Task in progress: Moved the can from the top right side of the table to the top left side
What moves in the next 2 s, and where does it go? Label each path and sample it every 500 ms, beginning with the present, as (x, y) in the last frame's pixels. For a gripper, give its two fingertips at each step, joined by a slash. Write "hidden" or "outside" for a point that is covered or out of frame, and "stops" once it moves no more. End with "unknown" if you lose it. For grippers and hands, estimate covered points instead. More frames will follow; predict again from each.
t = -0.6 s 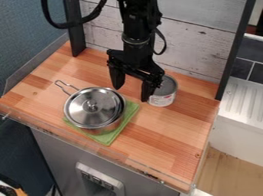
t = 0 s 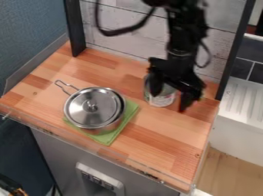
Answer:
tin can: (160, 90) (155, 88) (131, 83) (107, 77) (83, 71)
black robot gripper: (154, 96)/(181, 112) (182, 99)/(210, 115) (155, 94)/(181, 107) (128, 90)/(153, 99) (101, 85)/(125, 91)

